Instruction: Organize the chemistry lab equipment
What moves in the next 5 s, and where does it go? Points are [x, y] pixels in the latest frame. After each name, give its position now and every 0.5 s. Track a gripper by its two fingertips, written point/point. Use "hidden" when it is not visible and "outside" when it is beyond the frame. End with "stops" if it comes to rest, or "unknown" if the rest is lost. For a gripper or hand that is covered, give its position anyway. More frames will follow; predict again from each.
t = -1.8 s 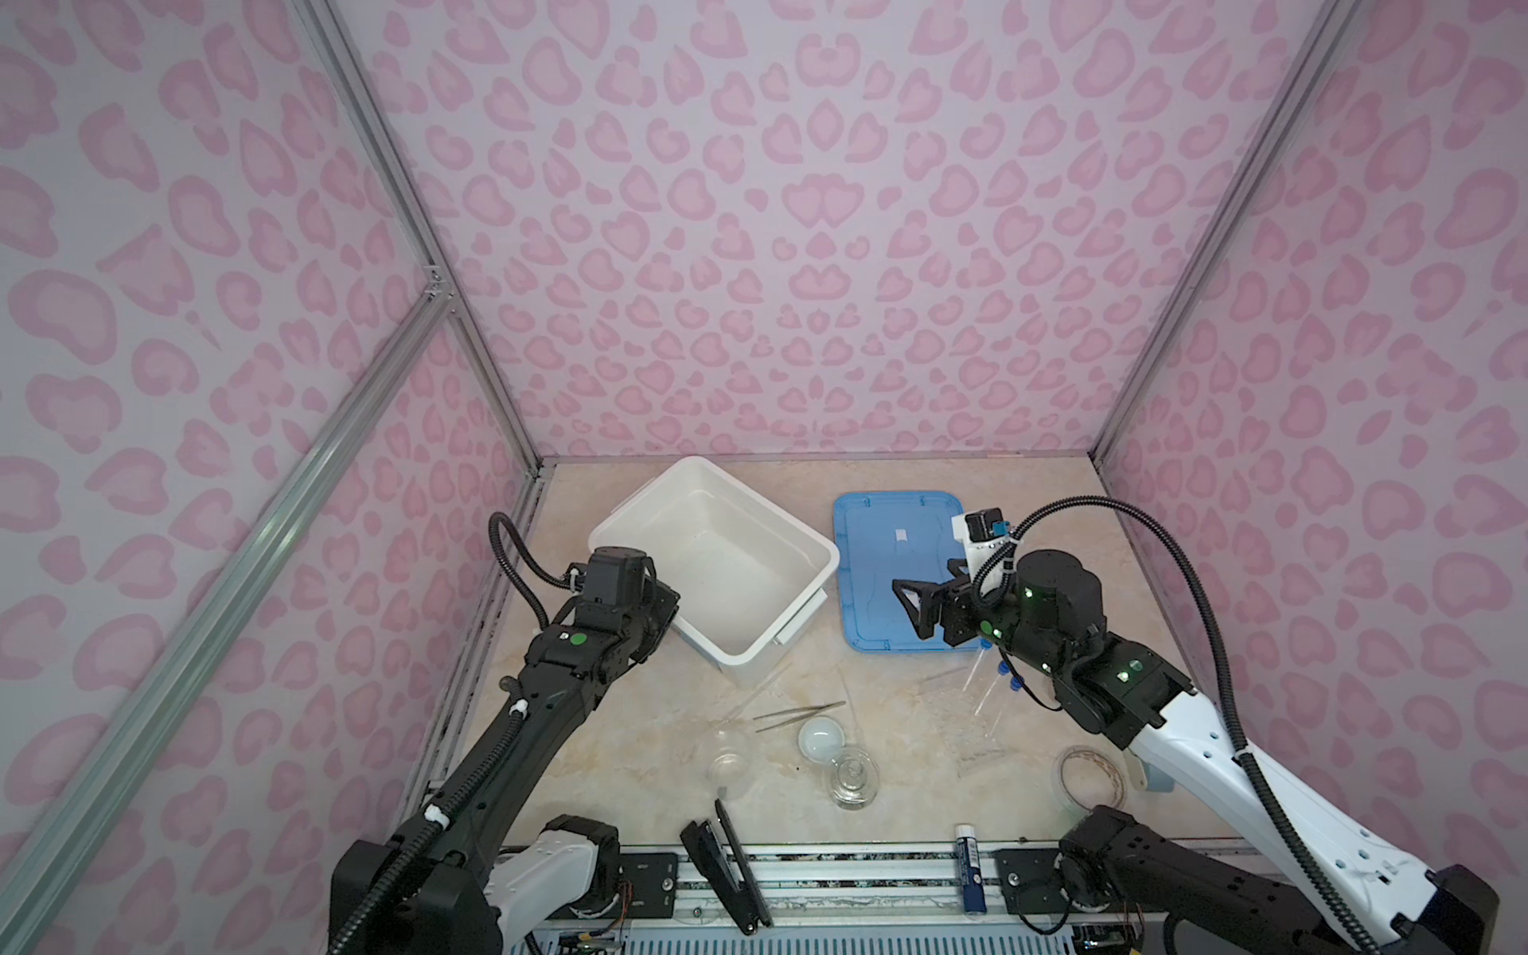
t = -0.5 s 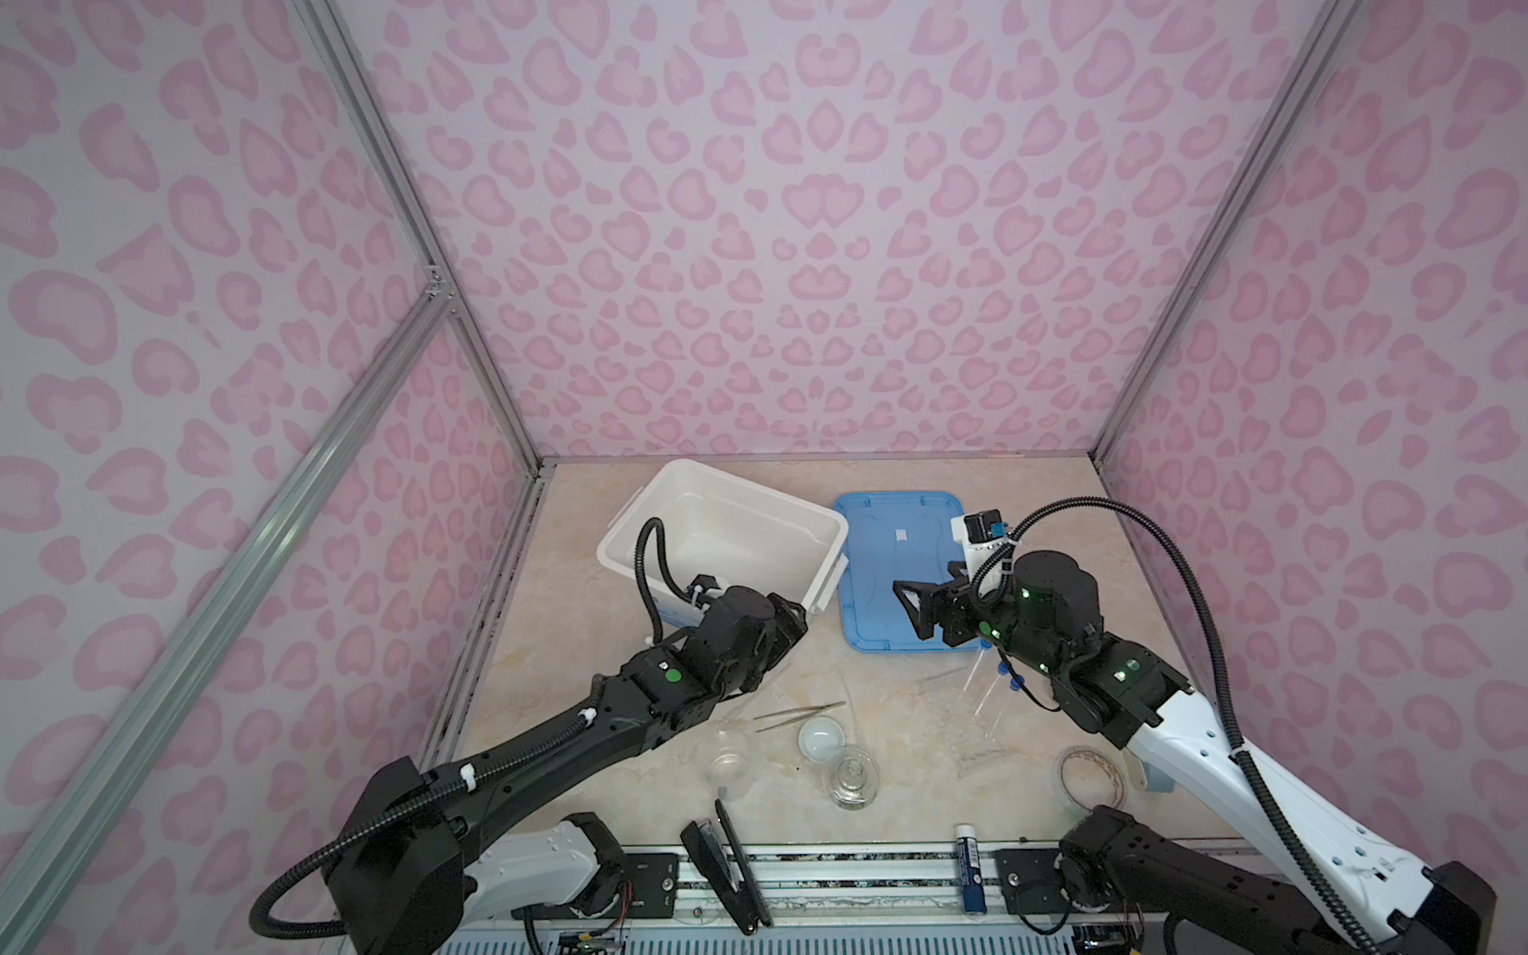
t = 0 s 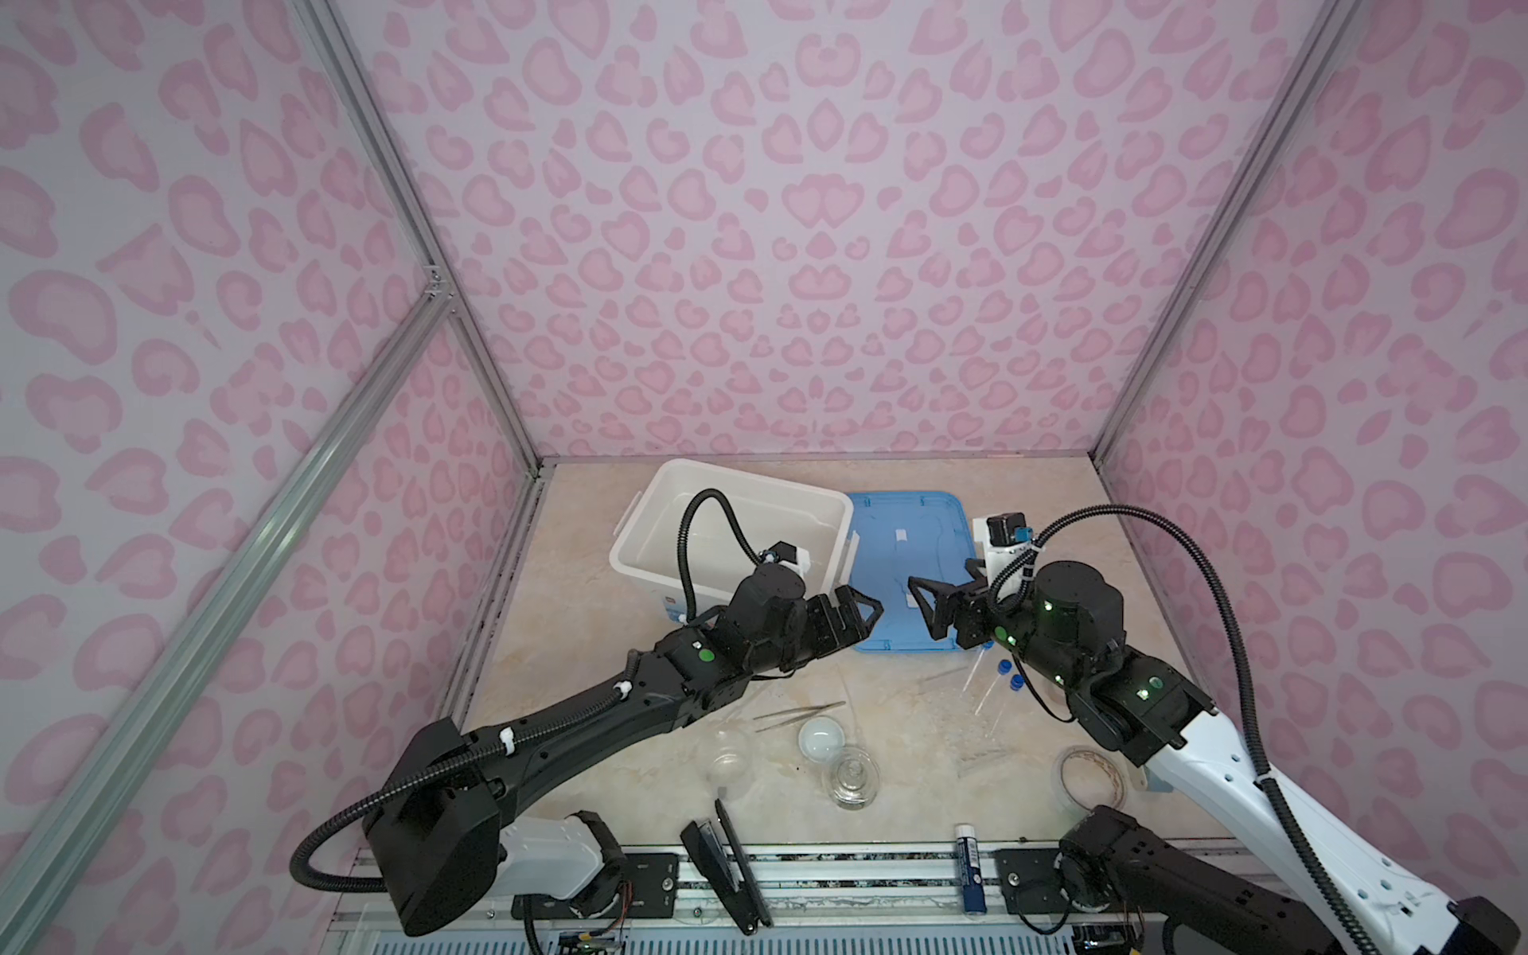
robot's left gripper: [834, 629]/[880, 607] [712, 522]/[765, 507] [613, 499]/[659, 488] [635, 512]/[657, 509] [627, 545]/[642, 543] [626, 564]/[658, 560] [608, 569]/[676, 559] [670, 704]/[734, 698] [689, 747]/[754, 746] stops
robot's right gripper: [911, 580]/[965, 564] [909, 578]/[963, 560] [881, 588]/[931, 566] [883, 591]/[931, 570] [882, 594]/[930, 574] [881, 596]/[929, 577] [886, 601]/[937, 570] [854, 669]/[898, 621] [834, 671]/[881, 624] stops

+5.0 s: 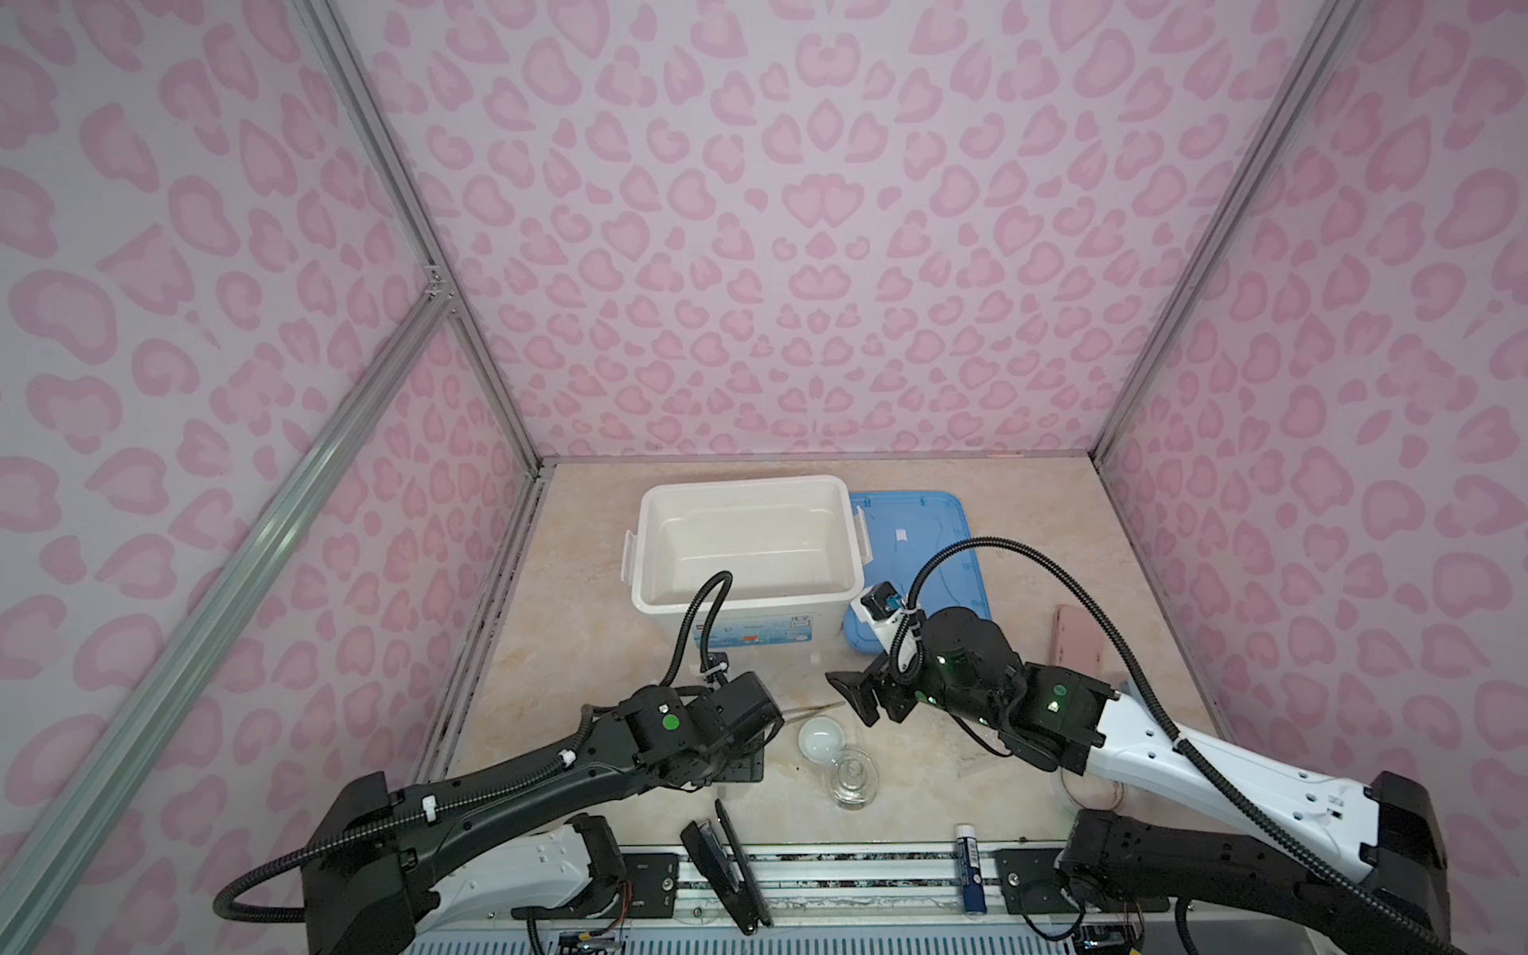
robot's left gripper: [698, 752]/[753, 752] [700, 740]/[752, 739] [671, 639]/[726, 634] [675, 522]/[722, 517] [689, 539]/[731, 536] [694, 543]/[735, 542] [697, 556]/[738, 555] [697, 560]/[742, 558] [691, 547]/[745, 544] [686, 522]/[743, 518] [739, 513]/[803, 519]
robot's right gripper: [829, 676]/[875, 629] [828, 674]/[874, 627] [833, 622]/[884, 580] [819, 549]/[872, 523] [806, 557]/[855, 533] [810, 560]/[859, 536] [810, 564]/[858, 541] [793, 571]/[839, 546] [792, 570]/[838, 544] [798, 564]/[845, 537] [852, 579]/[904, 546]

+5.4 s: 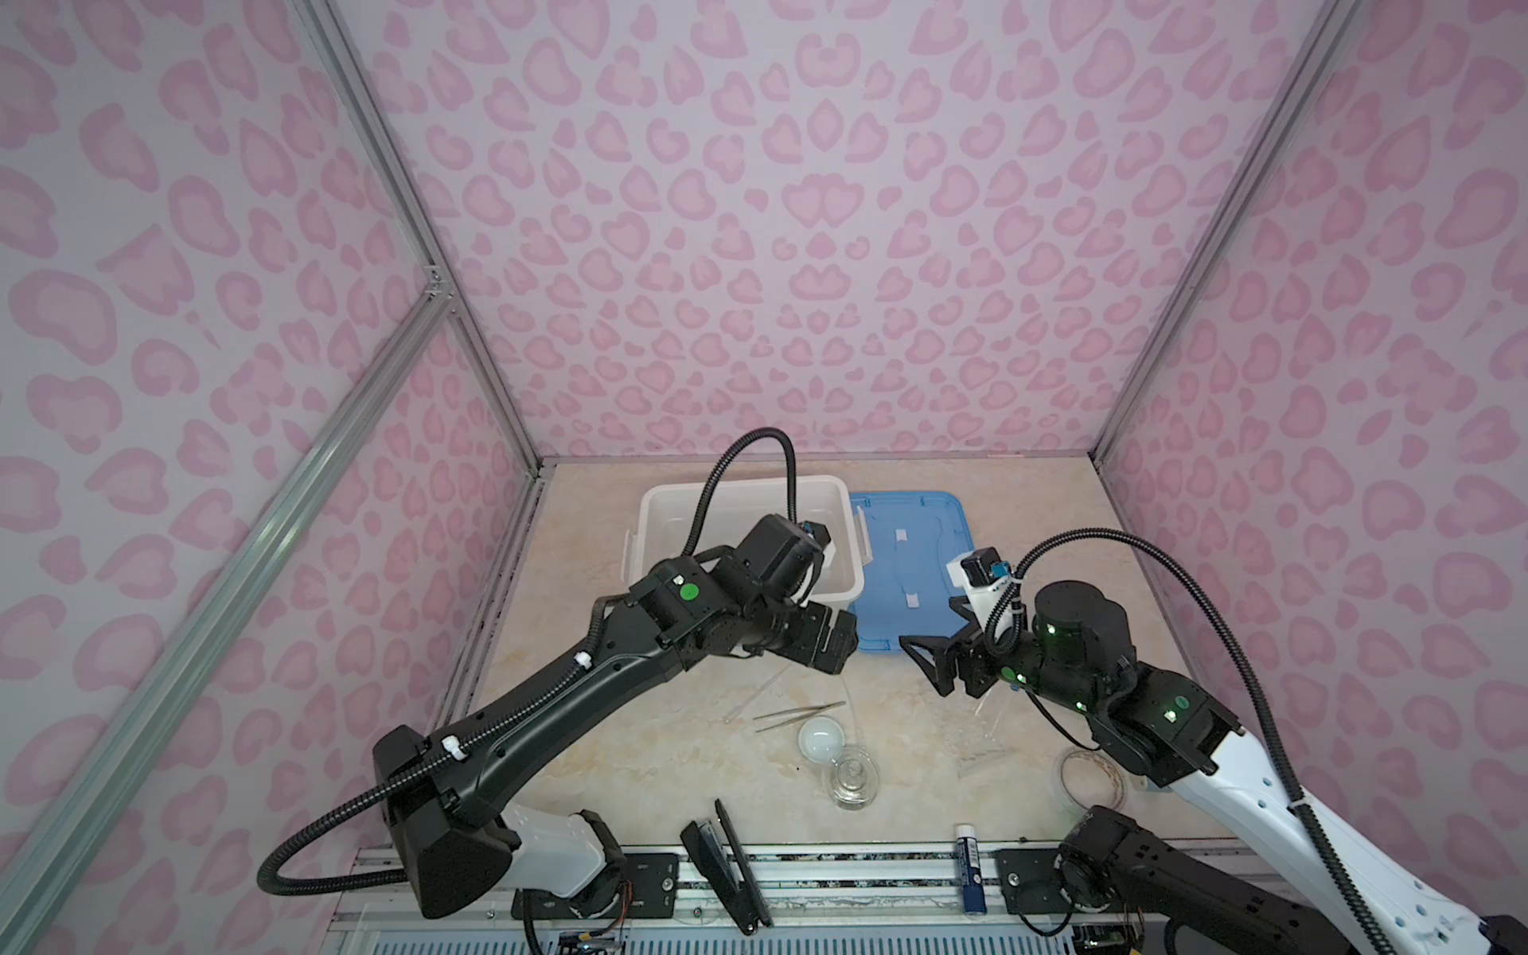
robot's left gripper: [793, 624]/[856, 646] [829, 741]/[889, 782] [830, 755]/[884, 790] [830, 762]/[881, 797] [828, 767]/[878, 800] [833, 764]/[882, 797] [821, 705]/[875, 731] [738, 575]/[795, 585] [738, 567]/[787, 574] [733, 576]/[779, 586] [708, 584]/[754, 593]
robot's right gripper: [902, 638]/[949, 603] [915, 665]/[964, 628] [922, 665]/[973, 629] [922, 663]/[974, 628] [921, 663]/[973, 628] [921, 663]/[973, 628] [914, 652]/[965, 616] [859, 606]/[906, 568] [806, 569]/[855, 538] [790, 582]/[837, 553] [789, 586]/[835, 557]

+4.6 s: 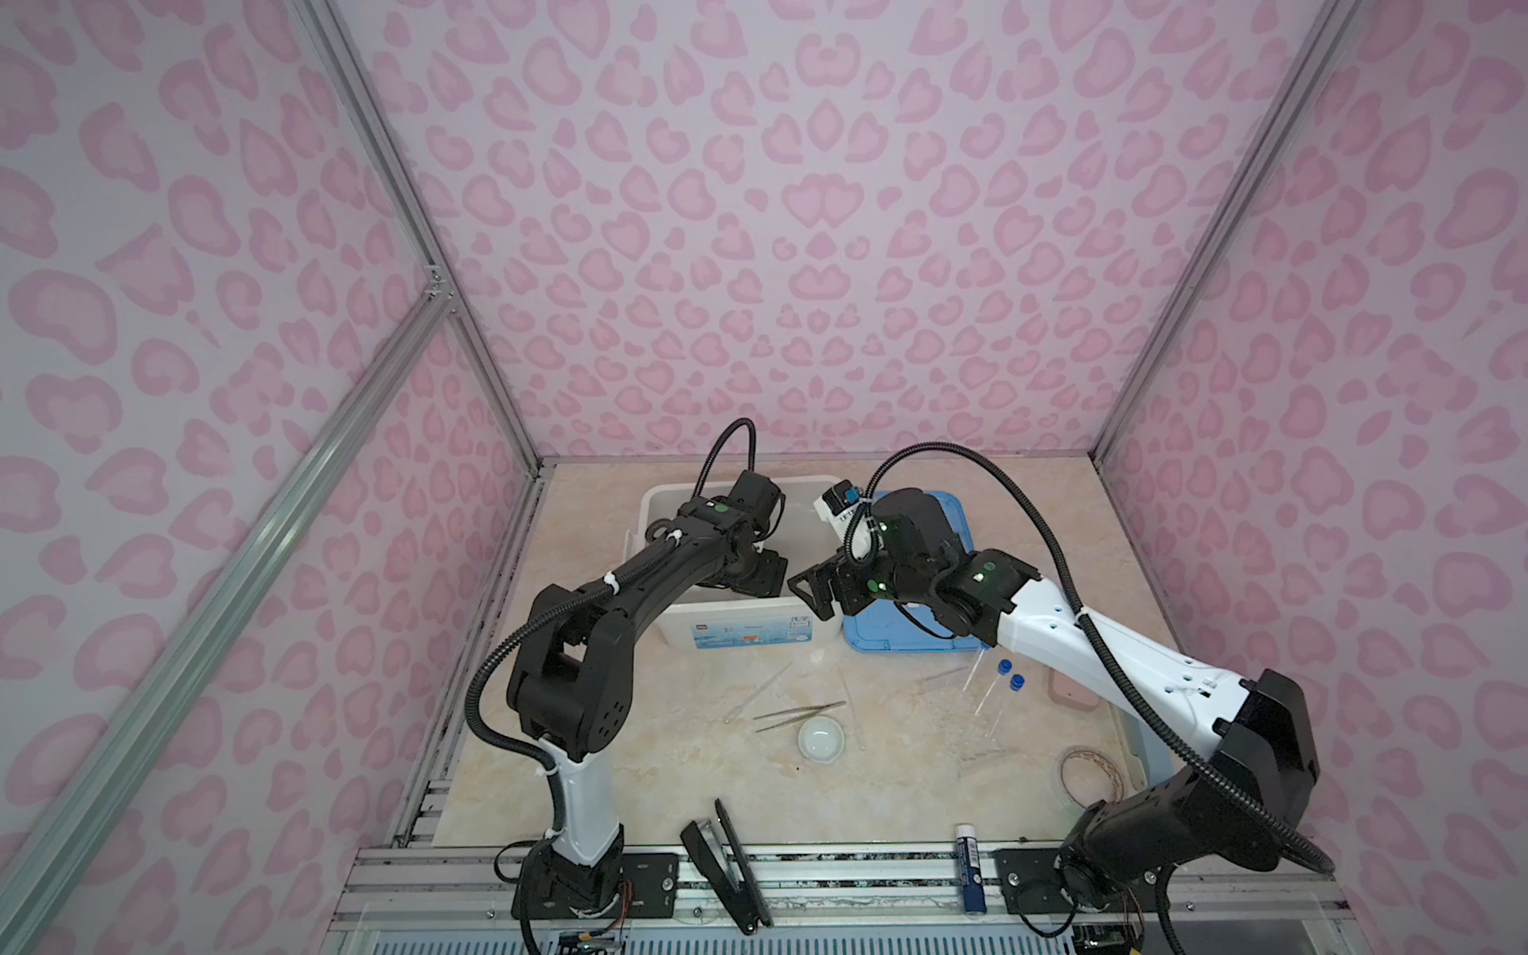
robot's left gripper: [726, 578]/[772, 587] [704, 588]/[750, 596] [693, 597]/[738, 603] [692, 599]/[737, 605] [698, 599]/[744, 604] [694, 584]/[749, 589] [688, 543]/[748, 545] [721, 551]/[781, 563] [766, 682]/[825, 704] [786, 727]/[851, 732] [791, 736]/[851, 740]
robot's right gripper: [790, 584]/[837, 555] [789, 587]/[835, 557] [787, 588]/[833, 559] [786, 590]/[832, 561] [785, 590]/[832, 562] [787, 589]/[833, 560] [802, 576]/[850, 544] [838, 599]/[887, 561] [889, 657]/[937, 619] [898, 665]/[948, 631] [896, 665]/[946, 631]

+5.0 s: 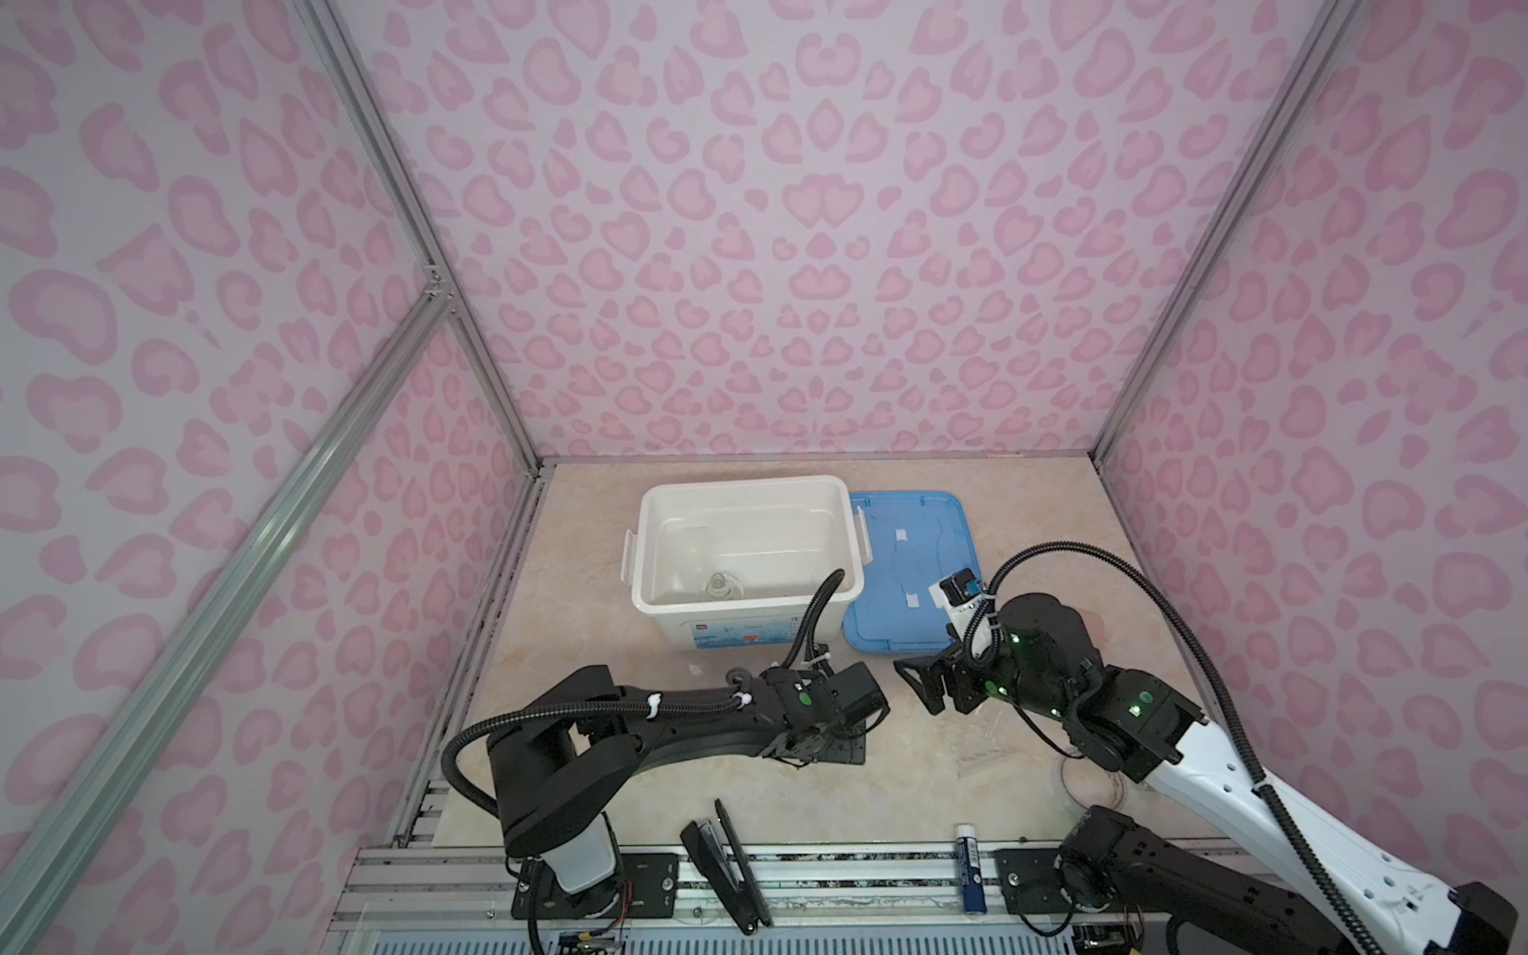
robot's left gripper: [791, 736]/[851, 740] [783, 748]/[840, 754] [795, 745]/[852, 751] [795, 738]/[847, 745] [797, 734]/[840, 740] [797, 725]/[840, 731] [779, 661]/[826, 664] [743, 562]/[786, 560] [753, 549]/[791, 549] [761, 560]/[798, 560] [756, 572]/[792, 572]
robot's right gripper: [896, 665]/[946, 631] [895, 666]/[945, 632] [894, 666]/[944, 632] [894, 667]/[944, 632] [894, 666]/[944, 632] [893, 667]/[943, 633] [879, 633]/[930, 599] [831, 557]/[884, 533] [808, 542]/[859, 523] [813, 549]/[862, 533] [809, 553]/[857, 537]

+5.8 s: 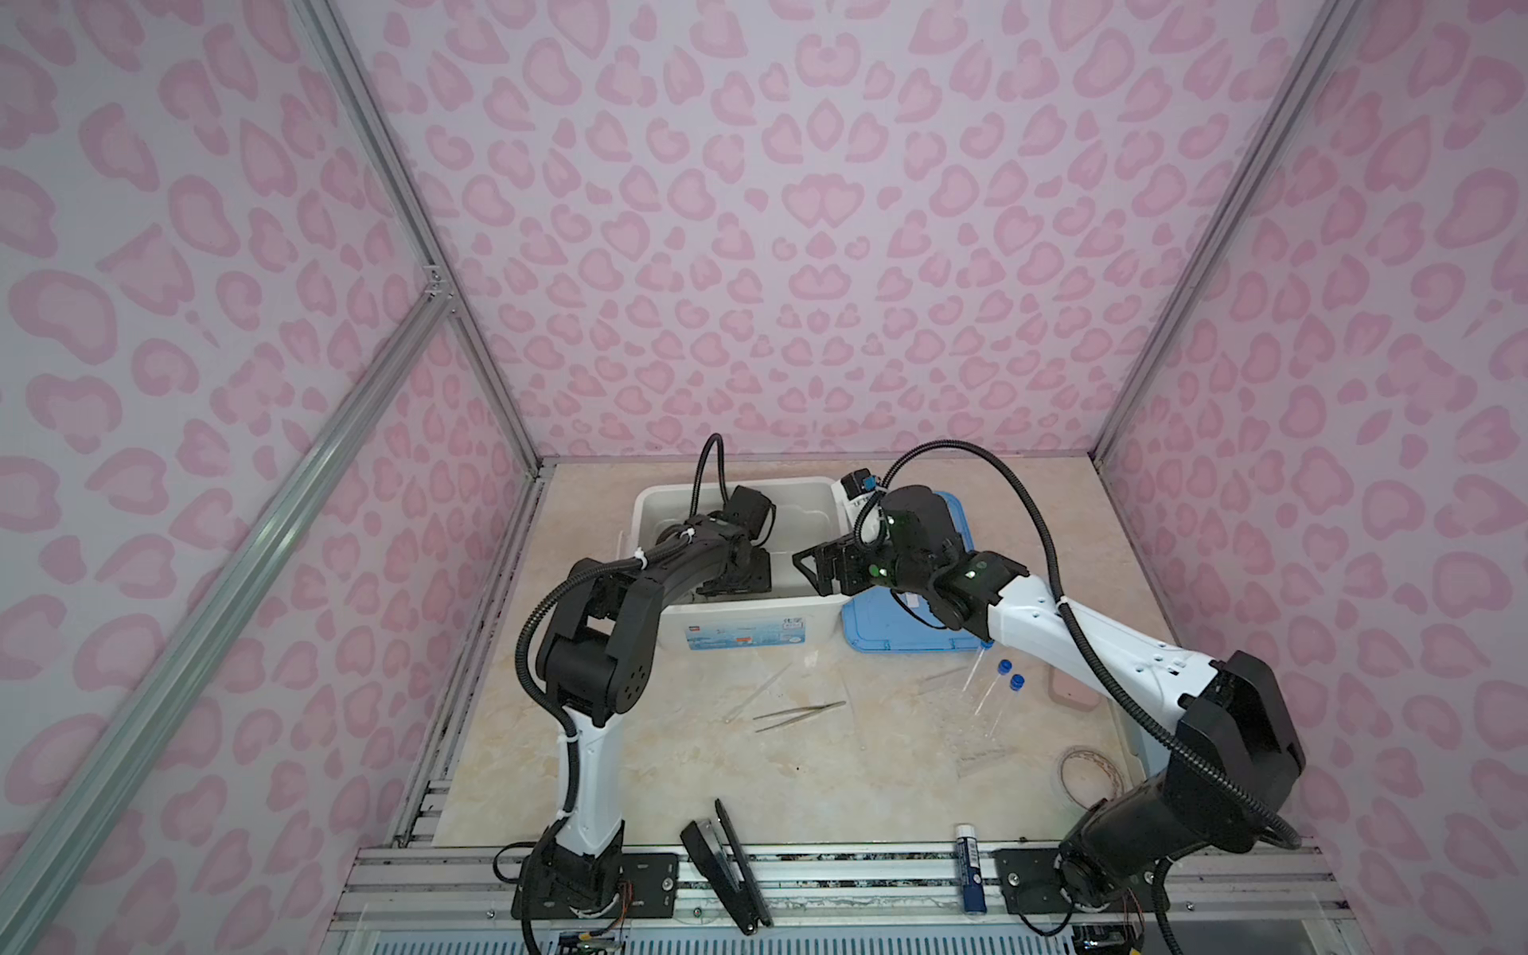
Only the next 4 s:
robot's left gripper: [725, 584]/[760, 581] [723, 584]/[766, 581] [722, 542]/[769, 538] [728, 531]/[780, 536] [753, 646]/[808, 679] [772, 692]/[812, 720] [782, 706]/[811, 726] [798, 711]/[810, 720] [795, 726]/[797, 727]
robot's right gripper: [795, 559]/[841, 541] [794, 559]/[840, 542] [798, 549]/[845, 530] [839, 565]/[886, 535] [859, 632]/[901, 594] [859, 651]/[901, 613] stops

